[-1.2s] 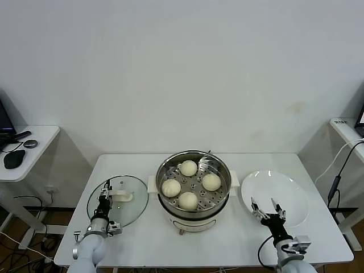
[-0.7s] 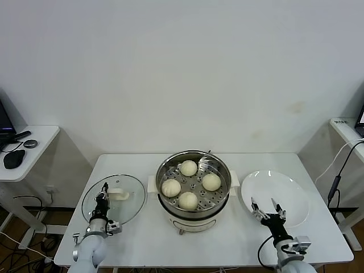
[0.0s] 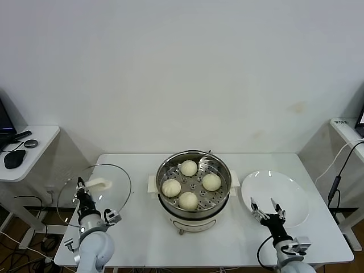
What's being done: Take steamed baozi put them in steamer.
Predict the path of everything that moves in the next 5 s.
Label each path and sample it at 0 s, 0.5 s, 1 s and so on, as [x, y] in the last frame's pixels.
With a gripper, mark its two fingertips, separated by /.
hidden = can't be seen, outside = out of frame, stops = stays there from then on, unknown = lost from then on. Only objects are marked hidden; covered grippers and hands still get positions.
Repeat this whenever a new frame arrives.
glass lid with white handle: [94, 196] [103, 186] [148, 177] [190, 174] [197, 175] [195, 175] [194, 176] stops
robot's left gripper: [81, 175]/[82, 177] [82, 166]/[84, 168] [130, 153]/[132, 155] [178, 151]/[179, 153] [187, 153]/[188, 155] [187, 154]/[187, 156] [186, 155]/[186, 157] [186, 157]/[186, 159] [187, 156]/[187, 158] [188, 159]/[188, 160] [189, 159]/[189, 161]
robot's right gripper: [269, 199]/[250, 198] [274, 202]/[255, 200] [280, 207]/[260, 205] [282, 210]/[262, 208] stops

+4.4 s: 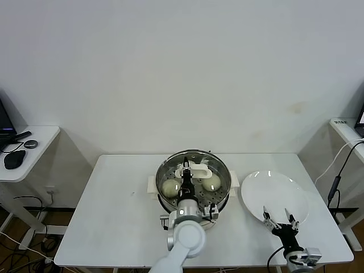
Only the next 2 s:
robot's left gripper: [187, 158]/[187, 160] [189, 159]/[189, 161] [191, 159]/[191, 166] [183, 158]/[187, 174] [137, 156]/[154, 171]
robot's right gripper: [283, 209]/[263, 207] [283, 209]/[262, 207] [283, 209]/[262, 206] [281, 210]/[261, 207] [271, 210]/[250, 211]

